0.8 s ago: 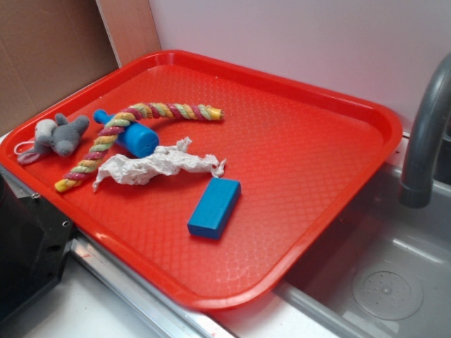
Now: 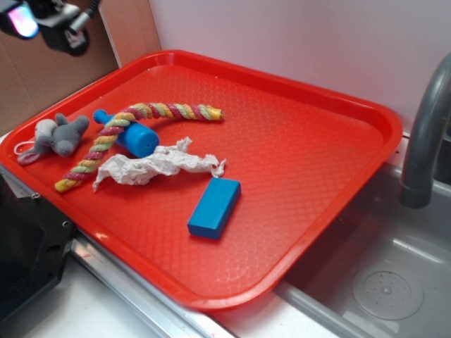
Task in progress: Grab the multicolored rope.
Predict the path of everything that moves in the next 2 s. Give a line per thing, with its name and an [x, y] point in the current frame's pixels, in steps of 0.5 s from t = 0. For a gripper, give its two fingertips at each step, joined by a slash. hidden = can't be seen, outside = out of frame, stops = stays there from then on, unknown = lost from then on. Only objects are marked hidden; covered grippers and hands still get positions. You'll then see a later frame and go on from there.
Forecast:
multicolored rope: [127, 118] [127, 118] [125, 118] [92, 73] [62, 27]
blue toy bottle: [131, 135] [131, 136] [126, 140] [117, 144] [113, 143]
robot's right gripper: [34, 36]/[75, 47] [103, 83]/[140, 94] [141, 121]/[173, 131] [109, 105]/[125, 114] [70, 9]/[88, 11]

